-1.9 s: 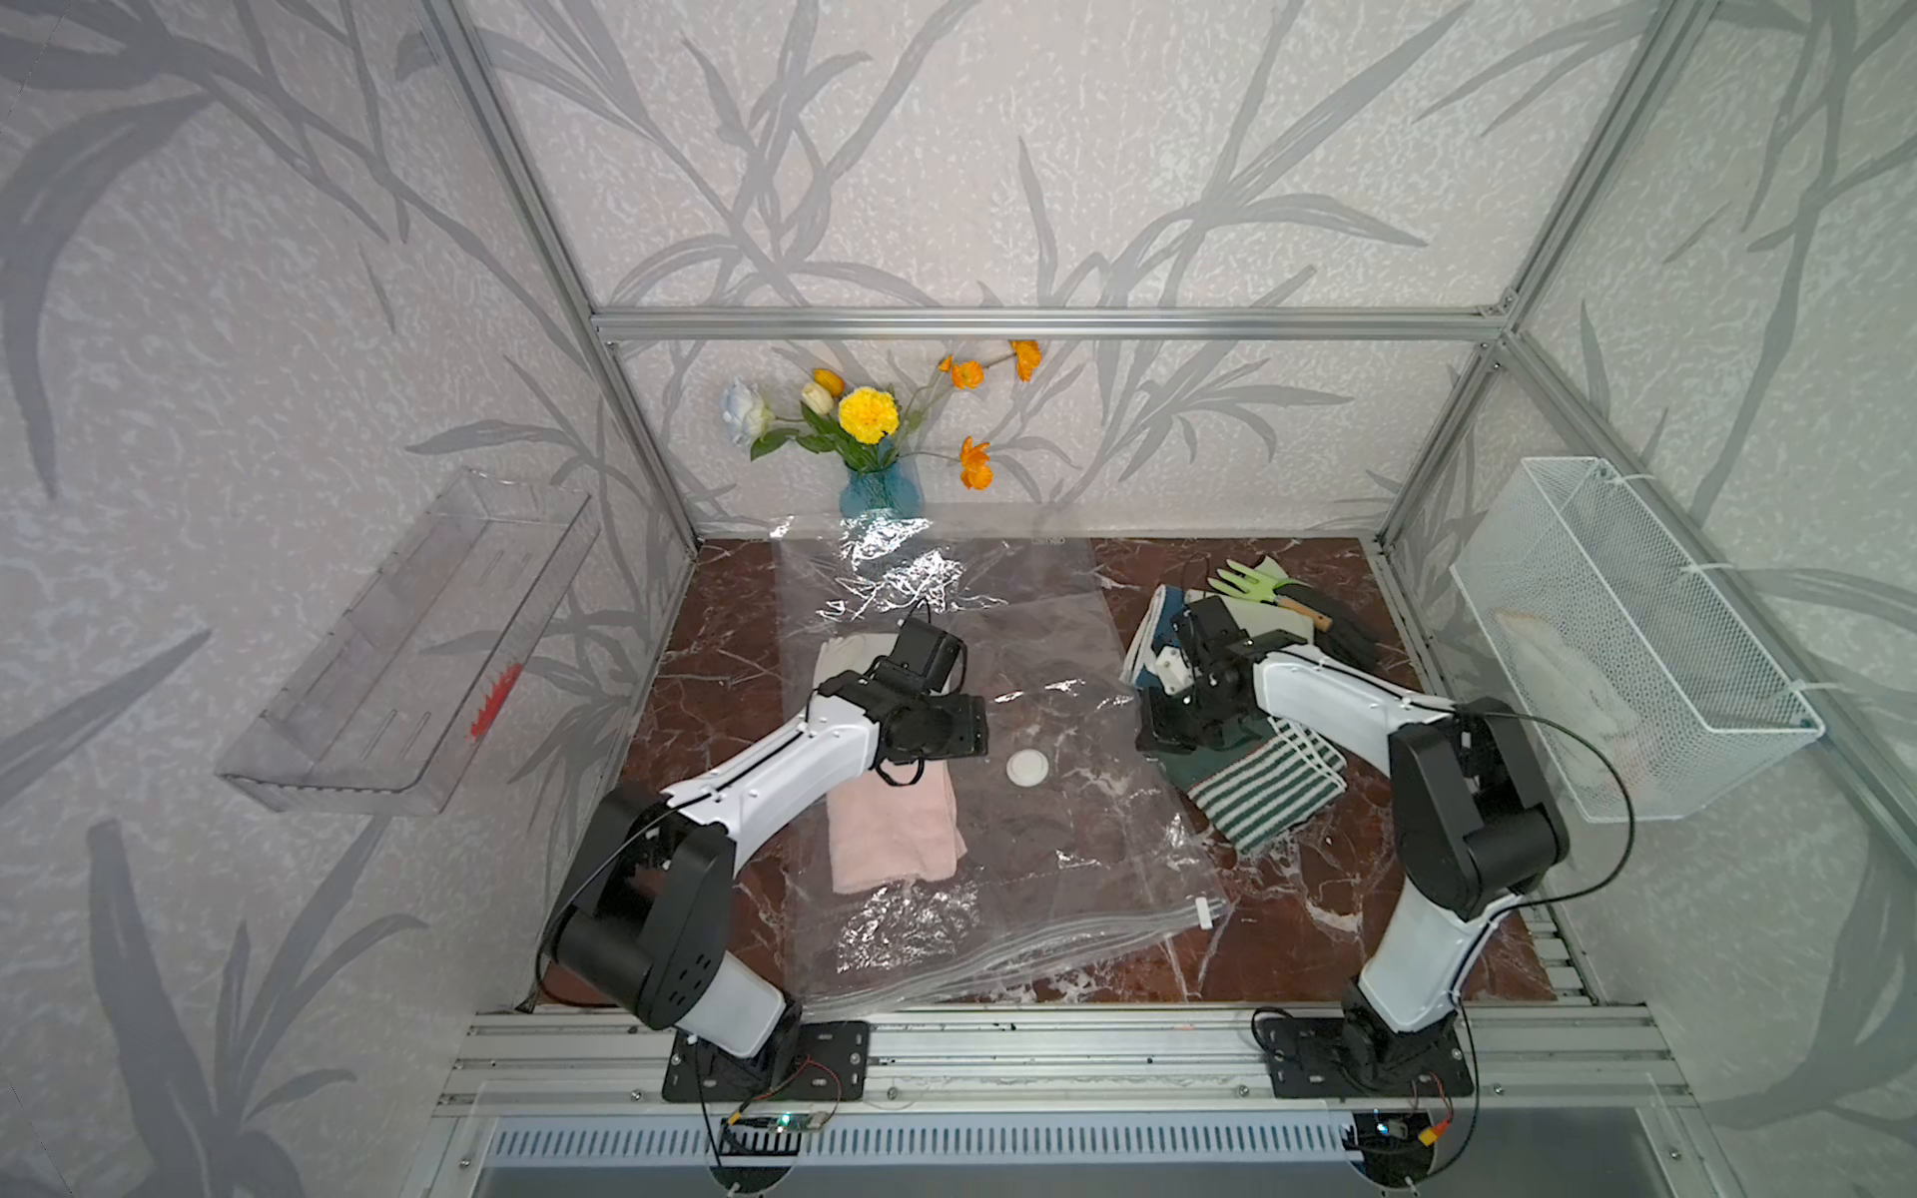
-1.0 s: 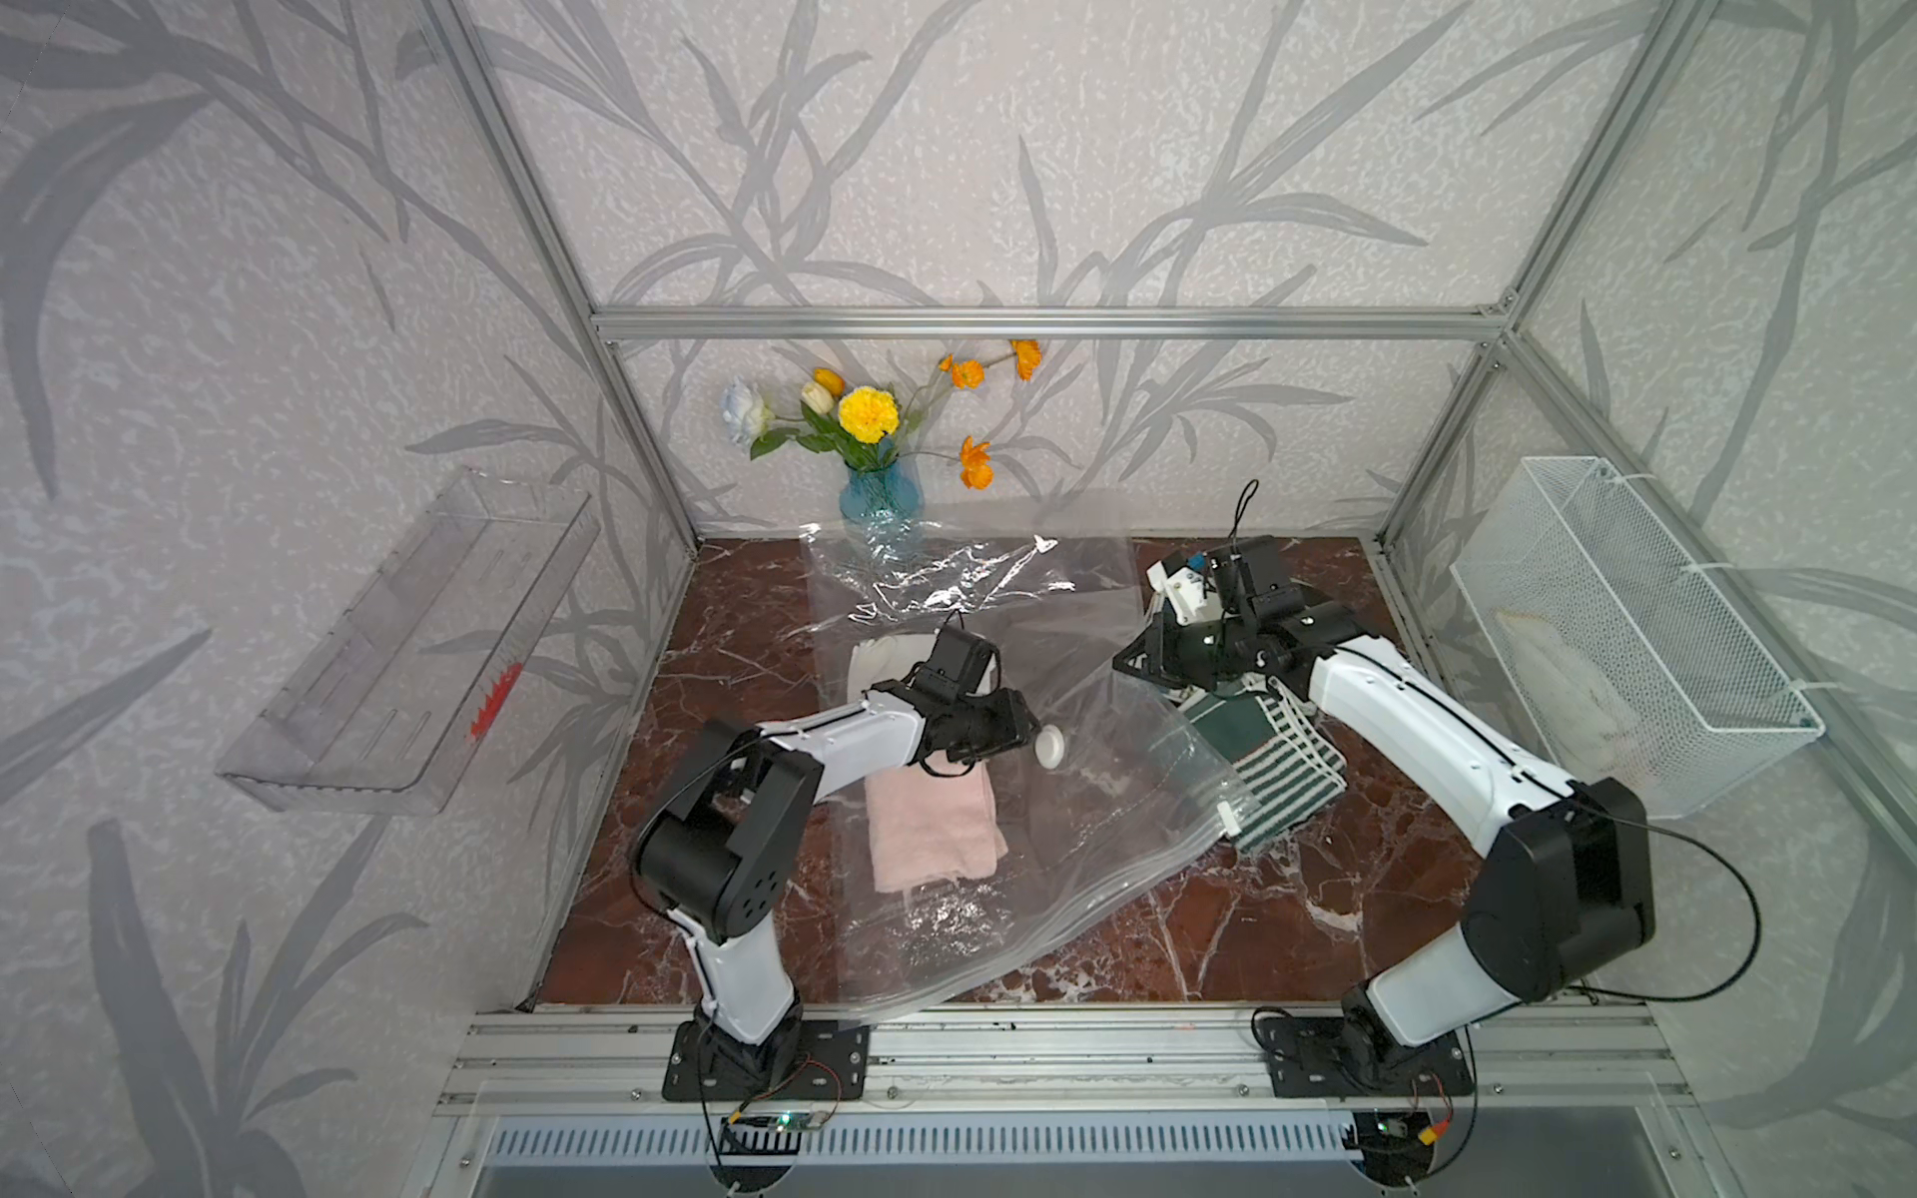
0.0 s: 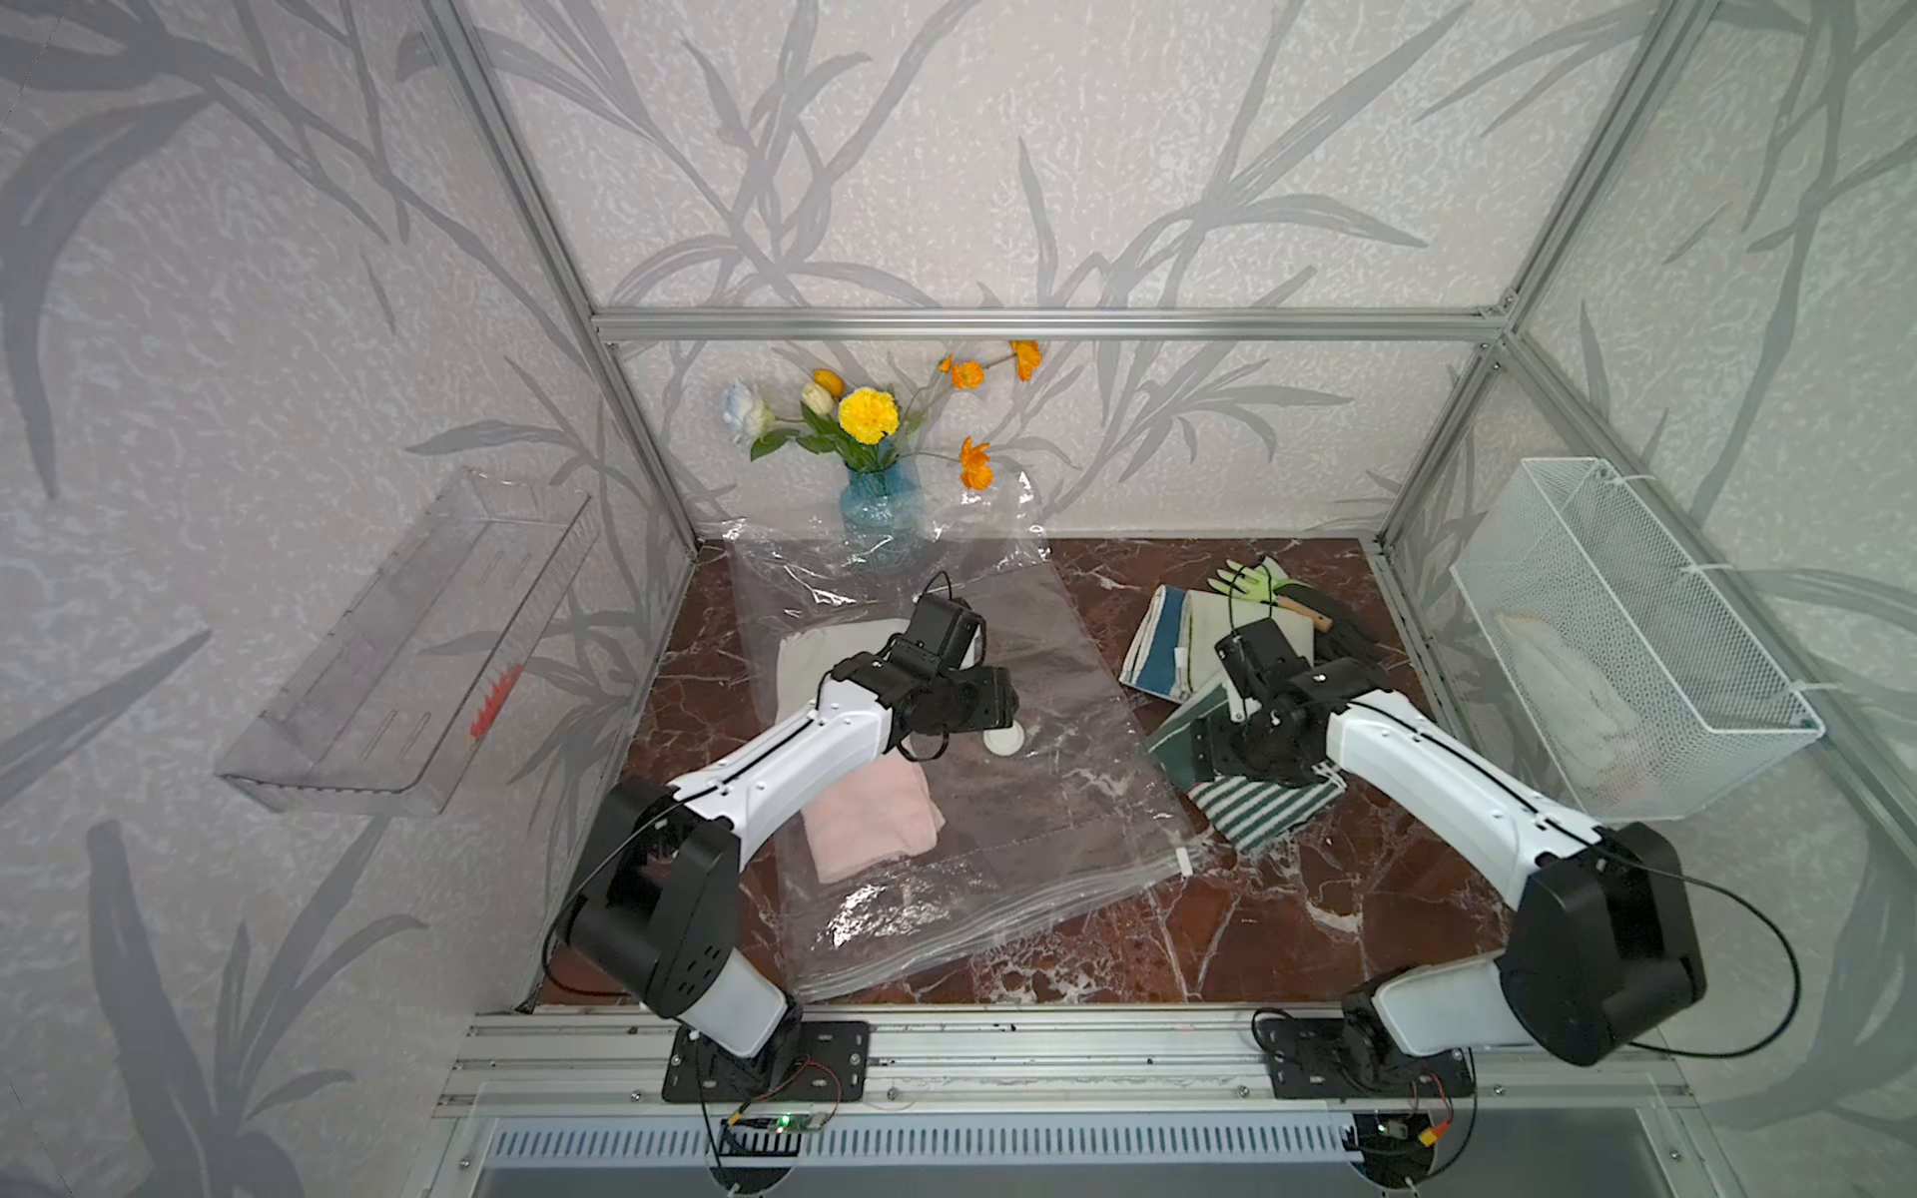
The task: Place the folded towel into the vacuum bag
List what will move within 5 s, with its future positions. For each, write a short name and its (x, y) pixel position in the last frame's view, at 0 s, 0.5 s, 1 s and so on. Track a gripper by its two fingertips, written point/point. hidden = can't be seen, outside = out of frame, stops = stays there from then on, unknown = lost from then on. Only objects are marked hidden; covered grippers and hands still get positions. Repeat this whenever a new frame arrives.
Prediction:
green and white striped towel: (1249, 767) (1247, 767) (1230, 743) (1124, 748) (1050, 762) (1038, 764) (1034, 765) (1027, 769) (1017, 774) (1015, 770) (1027, 755)
robot's left gripper: (968, 706)/(1013, 701) (969, 717)/(1015, 711) (960, 773)/(1004, 768) (977, 762)/(1022, 757) (930, 743)/(975, 725) (958, 778)/(1003, 761) (974, 774)/(1014, 759) (986, 774)/(1010, 763) (975, 778)/(994, 767) (934, 767)/(956, 755) (932, 780)/(983, 782)
robot's right gripper: (1195, 766)/(1259, 767) (1197, 813)/(1241, 804) (1229, 779)/(1235, 779) (1062, 788)/(1067, 786) (960, 803)/(996, 797) (1057, 750)/(1103, 750) (1054, 760)/(1067, 759) (1021, 747)/(1028, 744) (994, 779)/(1026, 768) (981, 794)/(1020, 772) (1040, 744)/(1048, 739)

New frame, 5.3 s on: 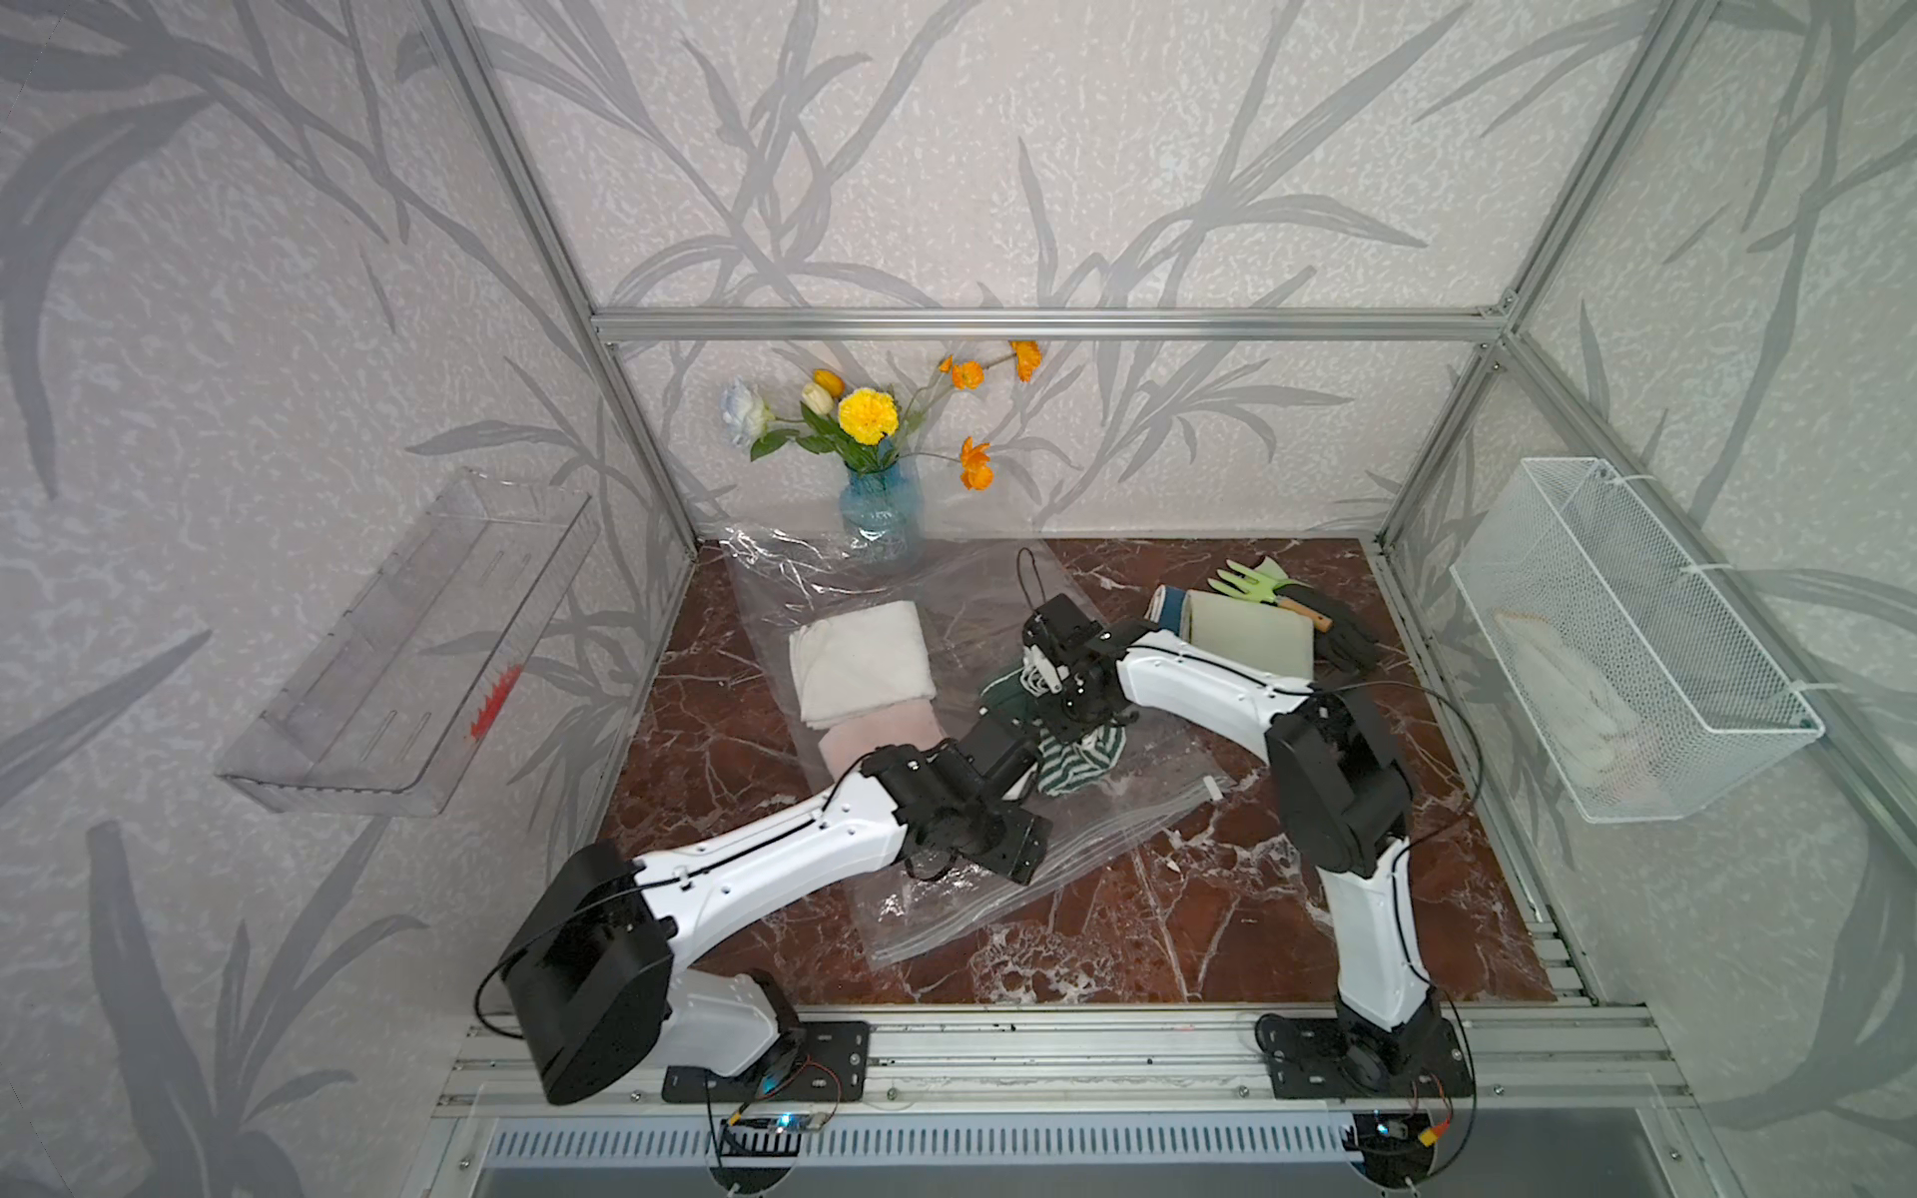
green and white striped towel: (1054, 728) (1175, 732) (1228, 812) (1185, 859) (1096, 874) (1030, 864) (1012, 870) (1015, 872) (979, 850) (963, 840) (953, 851)
robot's left gripper: (984, 828)/(1041, 855) (1028, 817)/(1067, 853) (1042, 807)/(1092, 857) (1053, 808)/(1059, 817) (1046, 735)/(1047, 736) (1046, 723)/(1047, 723) (1039, 745)/(1040, 745) (1048, 756)/(1049, 757) (1042, 768)/(1043, 768) (1040, 774)/(1041, 774) (1052, 794)/(1053, 795)
robot's right gripper: (1065, 722)/(1074, 717) (1188, 754)/(1198, 754) (1225, 814)/(1236, 815) (1207, 857)/(1217, 857) (1099, 875)/(1107, 875) (1003, 867)/(1009, 868) (1054, 853)/(1097, 859) (1058, 912)/(1083, 922) (1007, 840)/(1012, 842) (968, 832)/(971, 834) (967, 856)/(969, 858)

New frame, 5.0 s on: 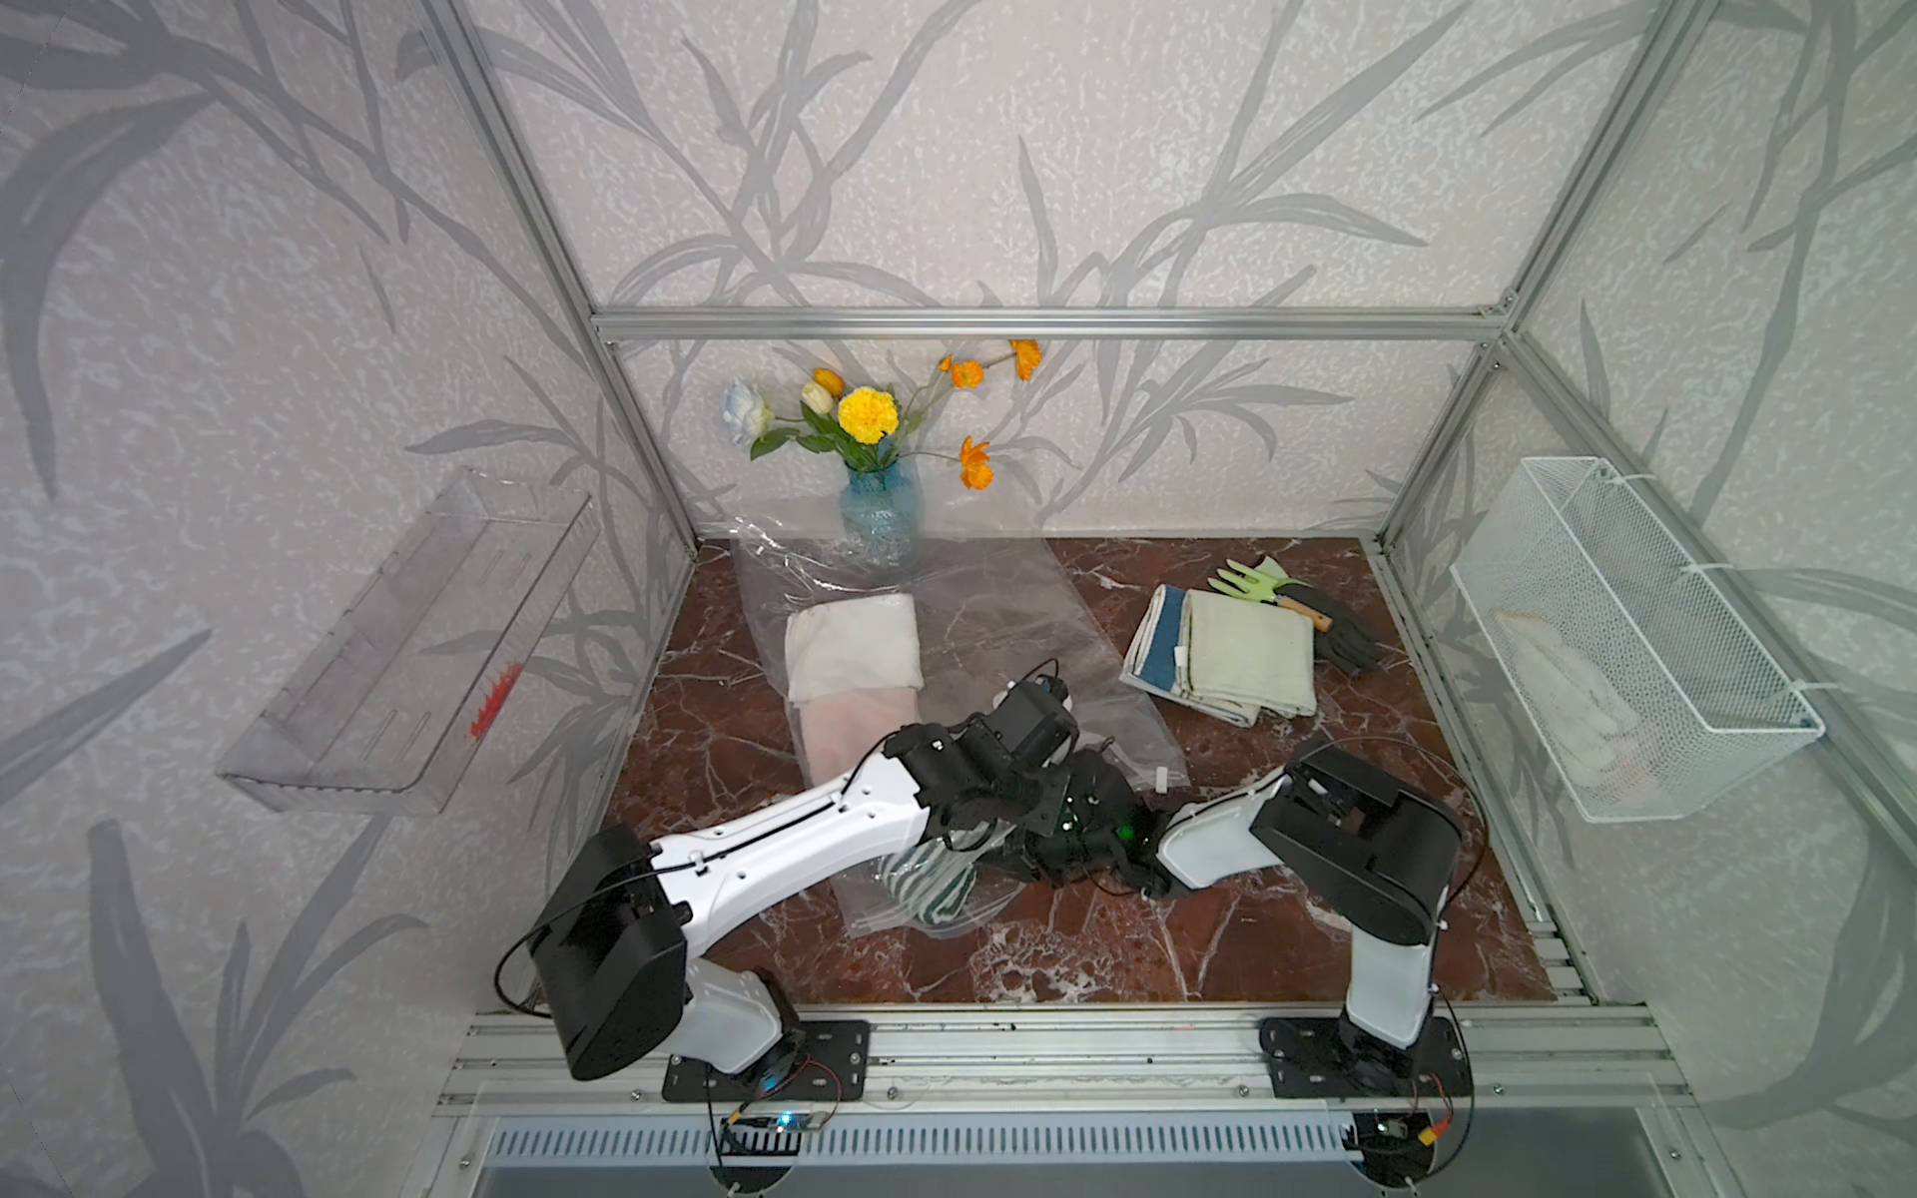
green and white striped towel: (953, 851) (971, 834) (975, 818) (965, 831) (948, 836) (934, 817) (927, 805) (927, 809) stops
robot's left gripper: (1052, 794)/(1053, 795) (1021, 803)/(1072, 825) (991, 823)/(1025, 845) (998, 819)/(999, 820) (1009, 833)/(1010, 834) (998, 836)/(999, 837) (1015, 842)/(1016, 843) (984, 824)/(1015, 835) (945, 756)/(980, 756) (950, 785)/(979, 781) (905, 825)/(935, 816)
robot's right gripper: (967, 856)/(969, 858) (1002, 827)/(1004, 830) (1020, 825)/(1022, 827) (994, 876)/(997, 878) (964, 858)/(966, 861) (947, 835)/(949, 837) (918, 809)/(921, 811) (950, 835)/(969, 850) (1061, 835)/(1090, 849) (1011, 760)/(1032, 759) (963, 793)/(977, 793)

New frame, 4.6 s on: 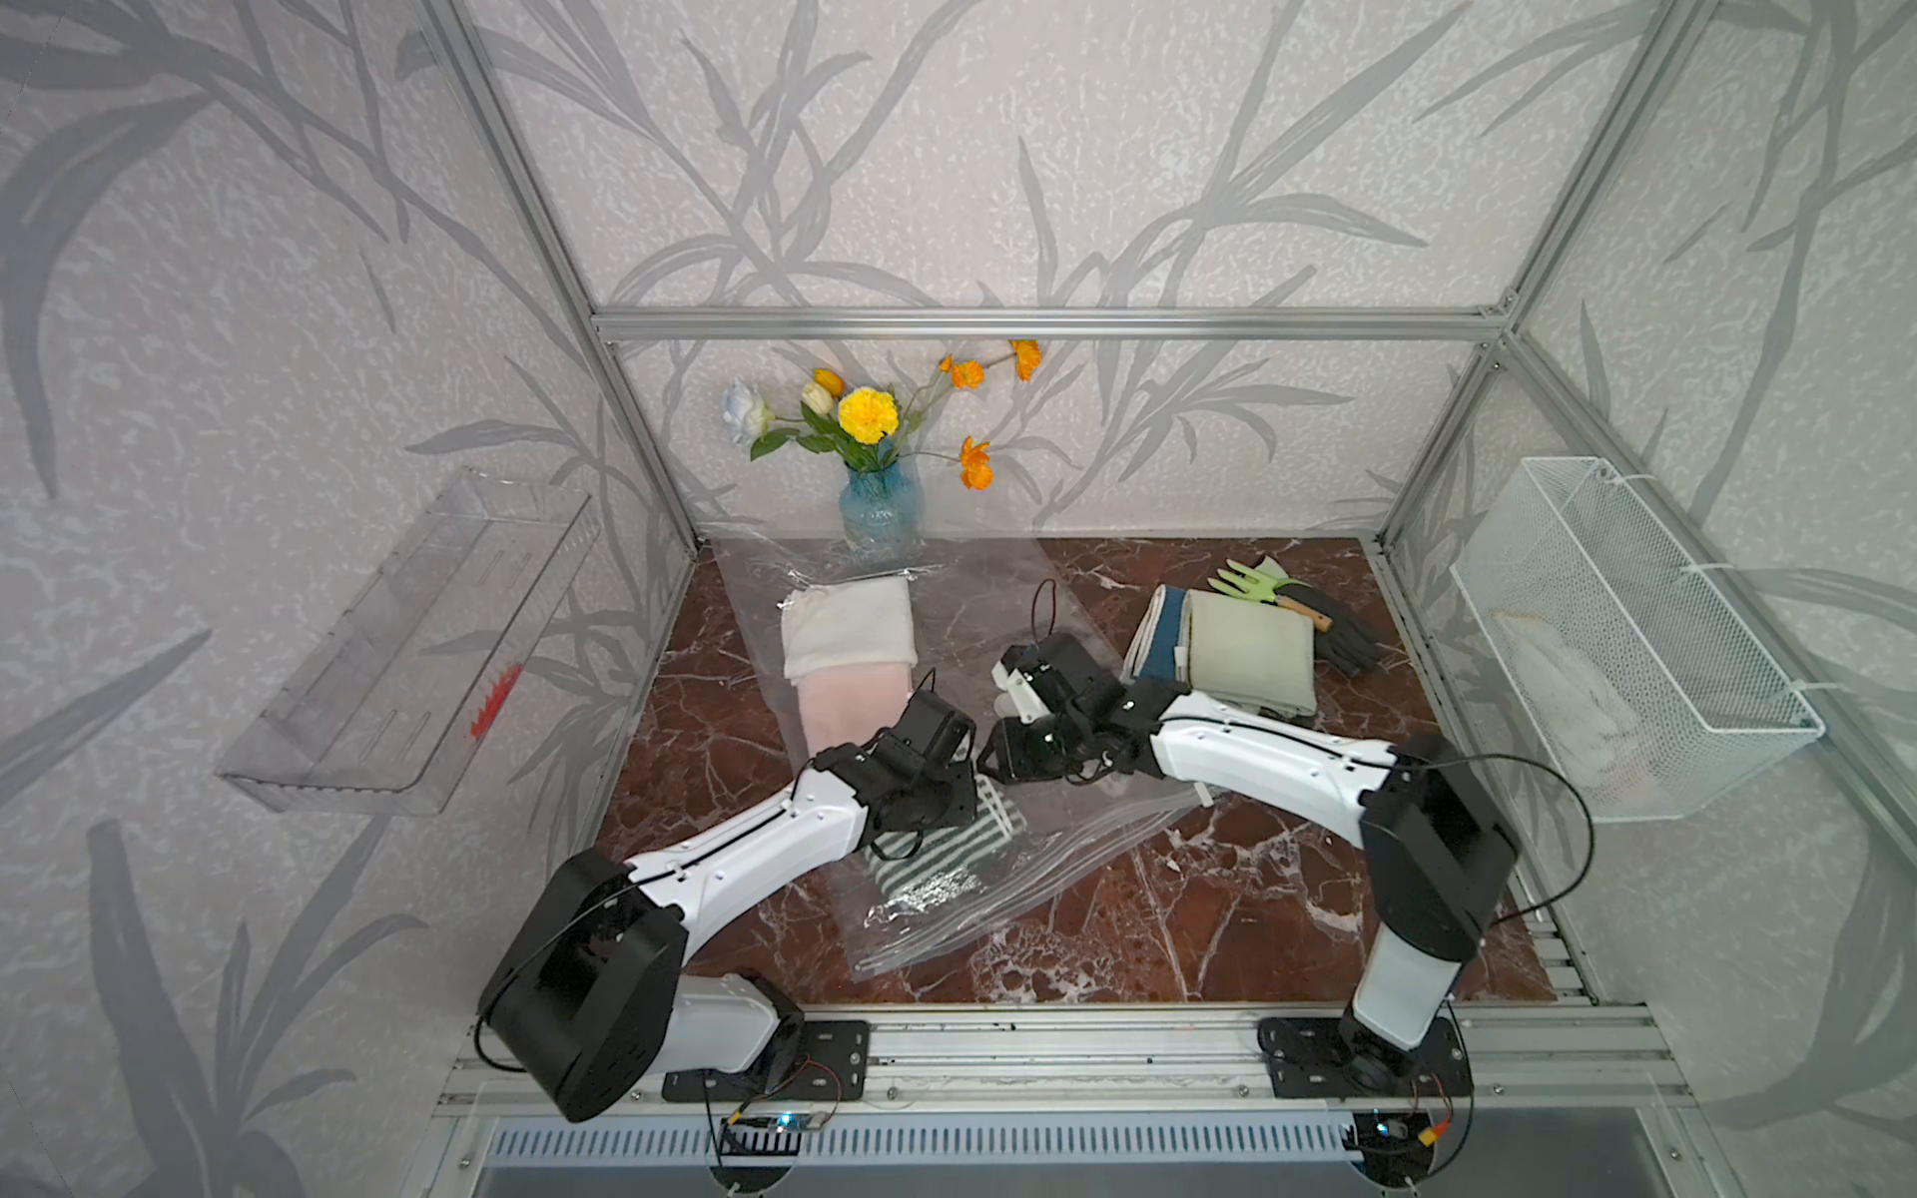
green and white striped towel: (926, 821) (929, 824) (929, 824) (929, 824) (929, 824) (923, 828) (915, 834) (975, 836) (1011, 836) (1026, 839) (1036, 843)
clear plastic vacuum bag: (949, 734) (949, 734) (949, 737) (949, 737) (949, 737) (954, 733) (960, 729) (1011, 690) (1033, 678) (1036, 693) (1034, 711)
pink folded towel: (857, 719) (857, 719) (857, 719) (857, 719) (857, 719) (859, 722) (862, 727) (926, 715) (948, 715) (958, 728) (966, 740)
white folded towel: (848, 626) (848, 626) (848, 626) (848, 626) (848, 626) (858, 624) (872, 621) (914, 602) (920, 601) (923, 617) (926, 632)
robot's left gripper: (941, 801)/(971, 796) (897, 823)/(927, 813) (902, 725)/(934, 714) (900, 731)/(931, 720) (906, 739)/(937, 727) (907, 738)/(938, 727) (874, 700)/(904, 687) (877, 687)/(906, 674) (880, 693)/(909, 680) (889, 696)/(916, 682) (951, 733)/(978, 724)
robot's right gripper: (980, 765)/(999, 764) (971, 779)/(990, 780) (1064, 616)/(1104, 621) (1071, 643)/(1109, 645) (1074, 654)/(1104, 658) (1079, 655)/(1089, 658) (1055, 626)/(1056, 626) (1019, 549)/(1020, 549) (1003, 539)/(1004, 538) (1104, 581)/(1105, 581) (1074, 628)/(1075, 629)

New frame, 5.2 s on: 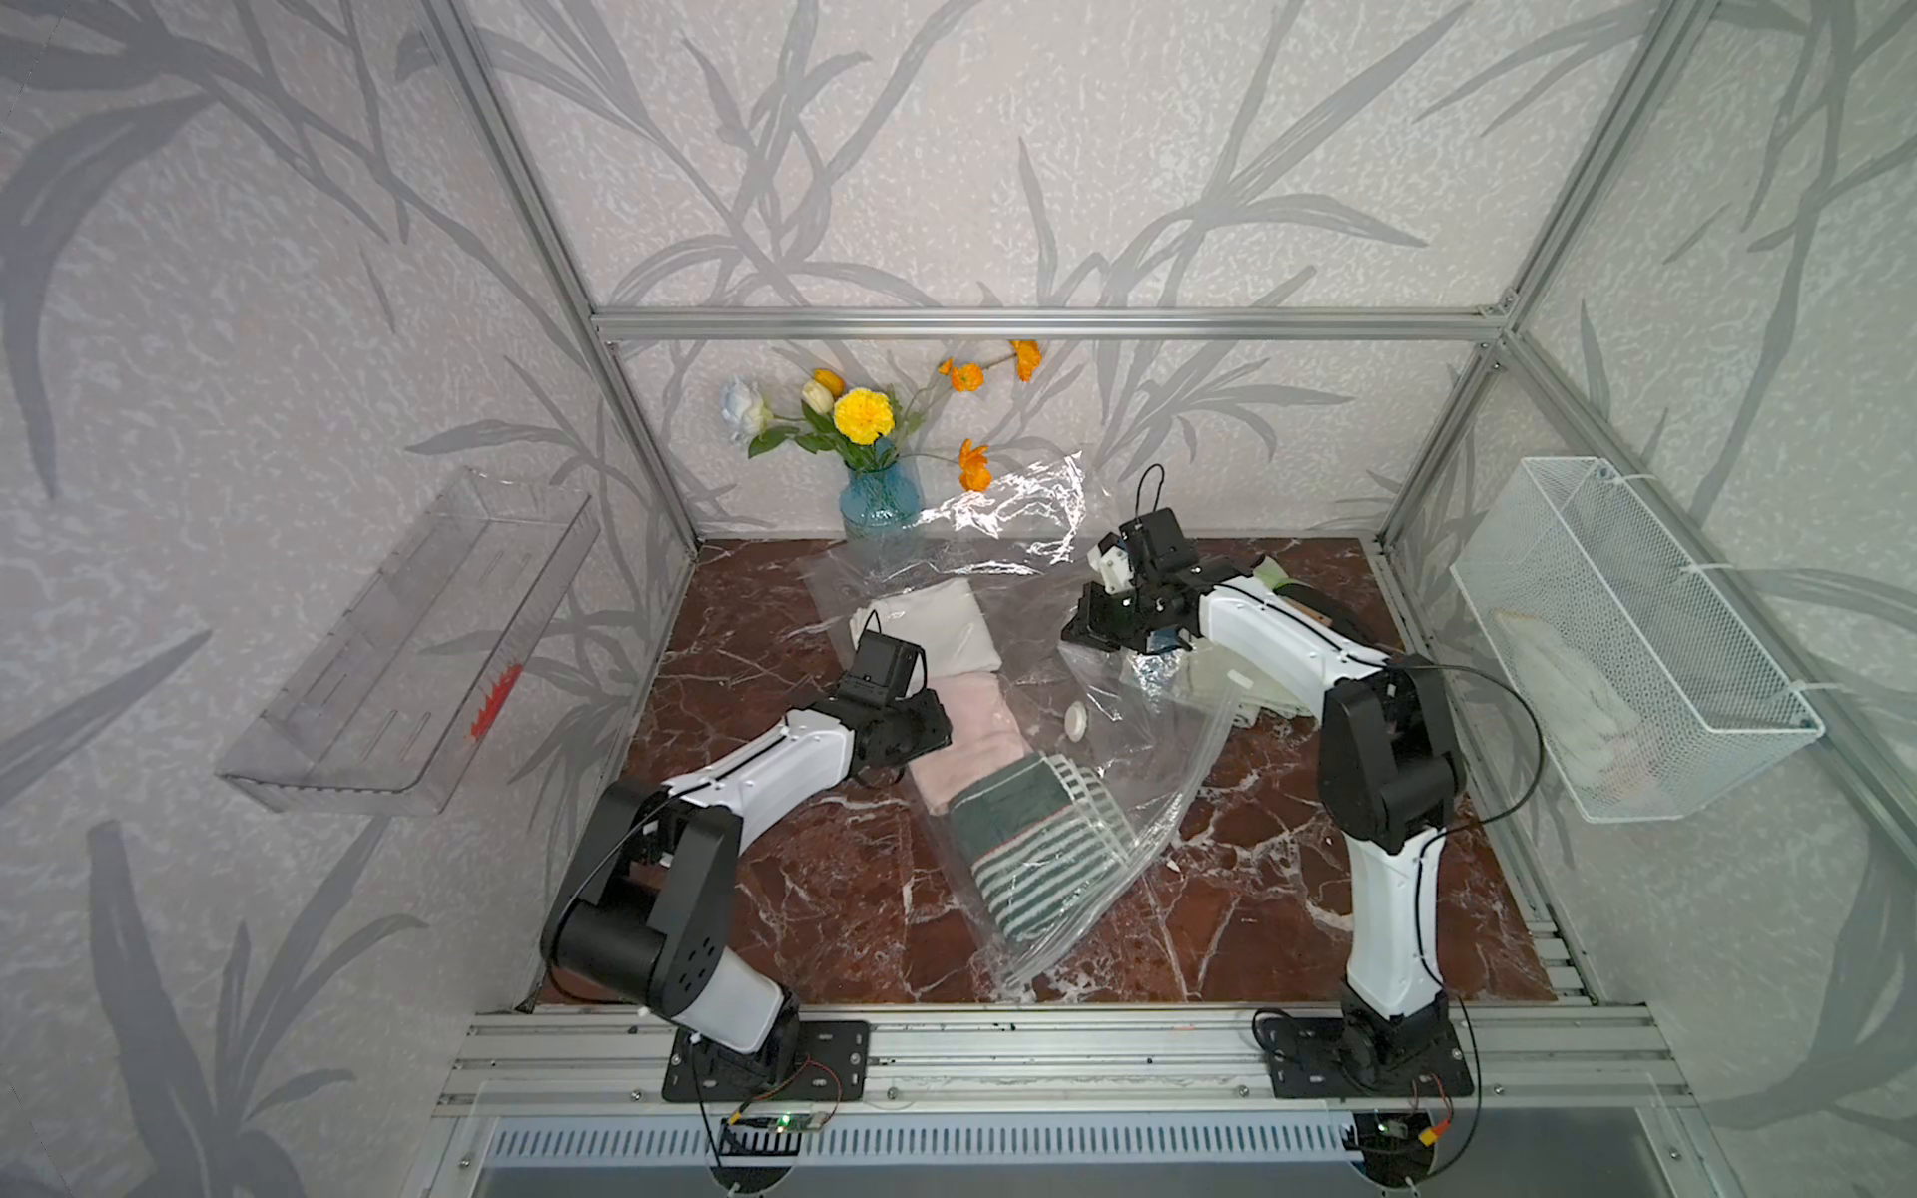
green and white striped towel: (1036, 845) (1032, 851) (1004, 854) (962, 842) (962, 854) (962, 854) (962, 854) (969, 854) (981, 854) (993, 854) (1004, 854)
clear plastic vacuum bag: (1030, 713) (1028, 717) (1007, 718) (979, 707) (1003, 734) (1003, 734) (1003, 734) (1007, 734) stops
pink folded towel: (964, 740) (960, 742) (939, 741) (905, 728) stops
white folded towel: (926, 632) (932, 634) (918, 634) (884, 623) (905, 629) (905, 629) (905, 629) (903, 630) stops
robot's left gripper: (922, 737)/(948, 725) (879, 704)/(907, 689) (919, 722)/(947, 709) (898, 709)/(926, 695) (995, 765)/(1046, 780) (1037, 822)/(1092, 872) (945, 741)/(1005, 750) (908, 708)/(961, 696) (902, 708)/(954, 694) (1021, 713)/(1080, 729) (1095, 808)/(1142, 867)
robot's right gripper: (1060, 636)/(1061, 637) (1064, 674)/(1066, 675) (998, 713)/(999, 713) (1019, 648)/(1030, 651) (1116, 749)/(1151, 753) (1149, 849)/(1168, 852) (1183, 759)/(1231, 787) (1201, 763)/(1204, 765) (1264, 822)/(1267, 825) (1253, 786)/(1256, 789) (1248, 757)/(1251, 760)

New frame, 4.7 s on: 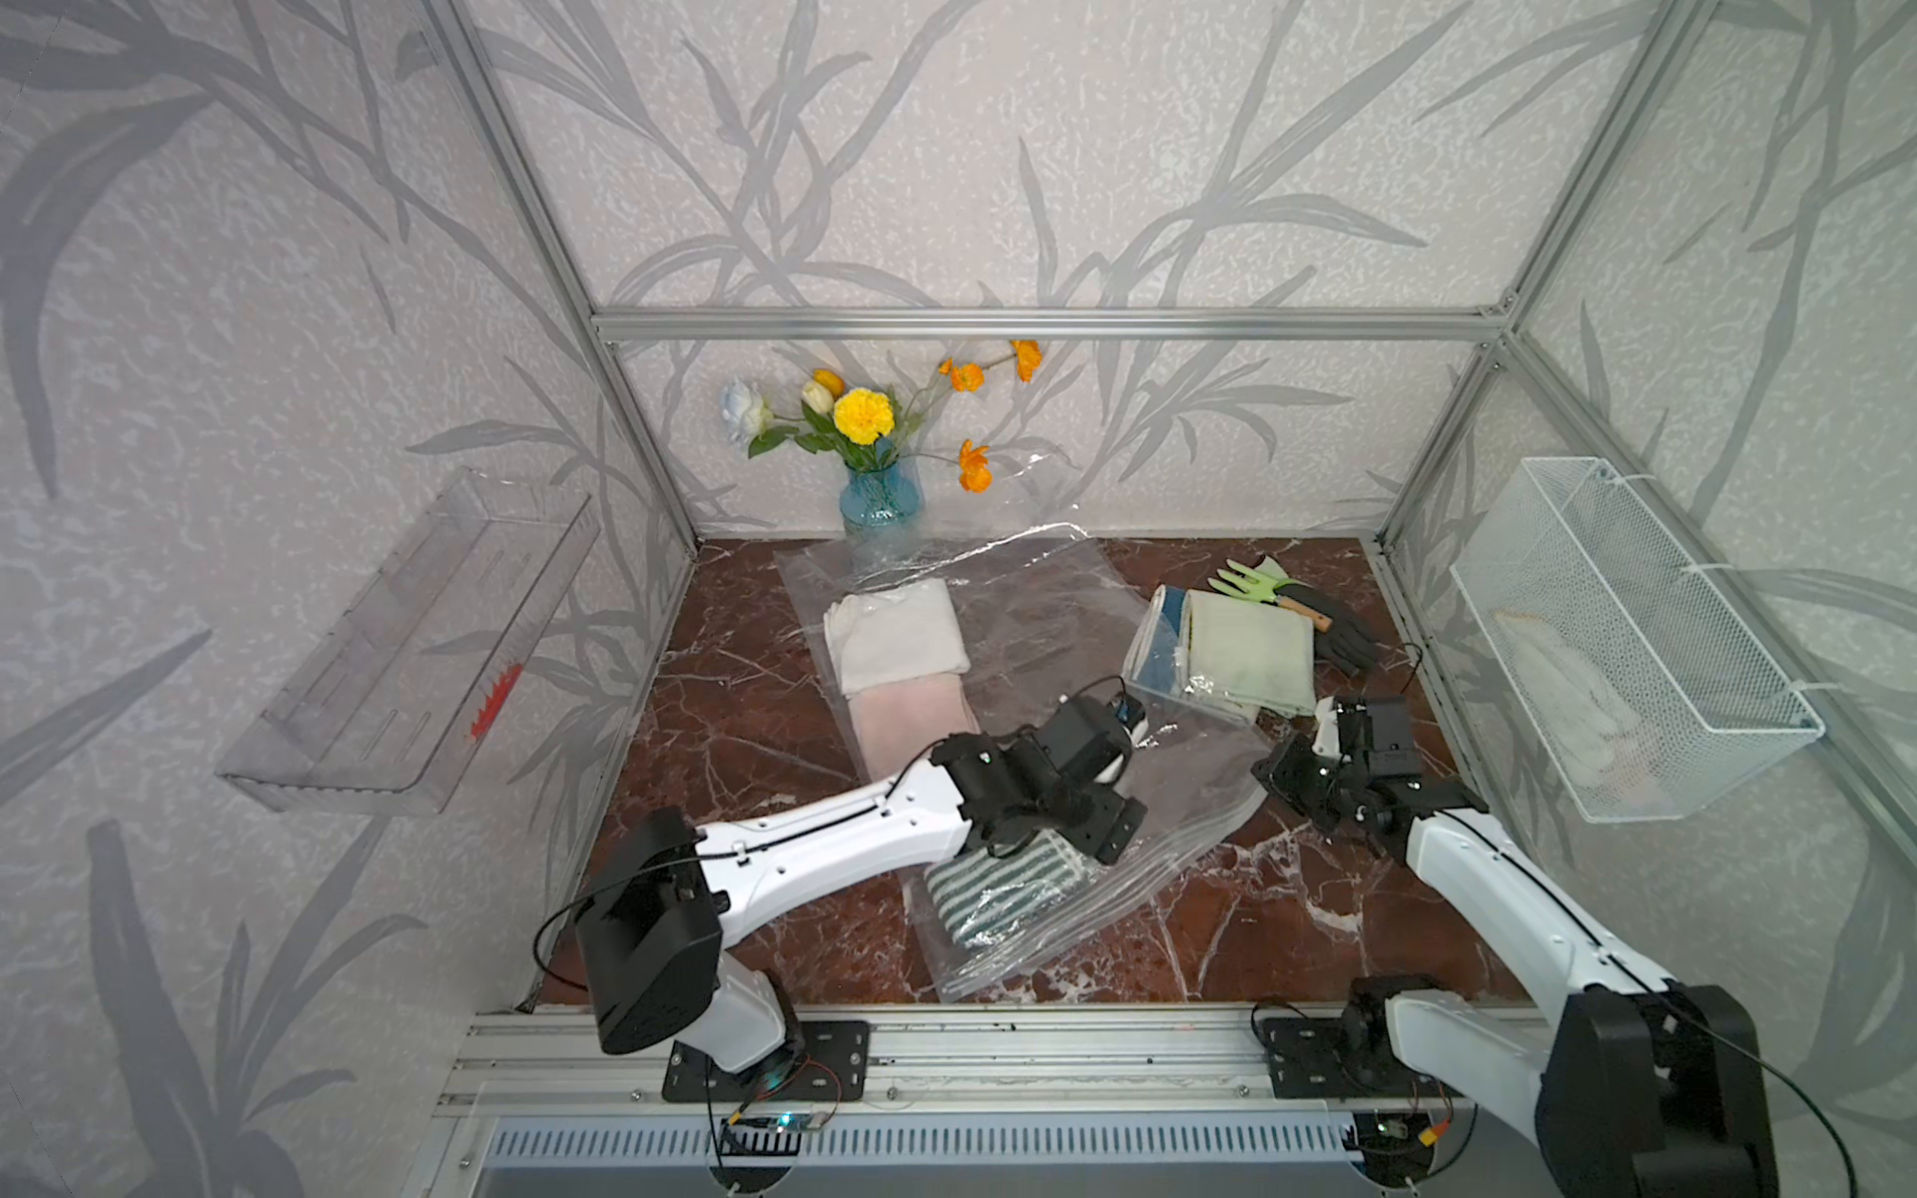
green and white striped towel: (997, 854) (1009, 854) (1013, 850) (1008, 840) (1004, 839) (985, 836) (968, 824) (955, 833) (950, 828) (949, 815) (892, 838)
clear plastic vacuum bag: (1021, 737) (1019, 731) (1017, 724) (1013, 715) (1012, 715) (1004, 720) (991, 722) (986, 722) (986, 727) (981, 737) (967, 757)
pink folded towel: (917, 734) (915, 732) (912, 731) (908, 731) (910, 731) (903, 724) (893, 716) (878, 710) (878, 710) (878, 710) (856, 717)
robot's left gripper: (1076, 777)/(1133, 819) (1101, 807)/(1145, 868) (1092, 801)/(1116, 835) (1089, 766)/(1090, 767) (1099, 771)/(1100, 772) (1096, 789)/(1098, 790) (1078, 800)/(1082, 801) (1031, 784)/(1064, 794) (1007, 734)/(1059, 740) (1029, 743)/(1071, 743) (963, 802)/(1005, 801)
robot's right gripper: (1254, 769)/(1257, 772) (1243, 742)/(1246, 745) (1226, 722)/(1239, 733) (1167, 820)/(1194, 837) (1076, 853)/(1097, 868) (1022, 842)/(1028, 848) (992, 822)/(997, 826) (965, 816)/(983, 831) (1043, 872)/(1082, 888) (1162, 761)/(1193, 769) (1098, 721)/(1129, 726)

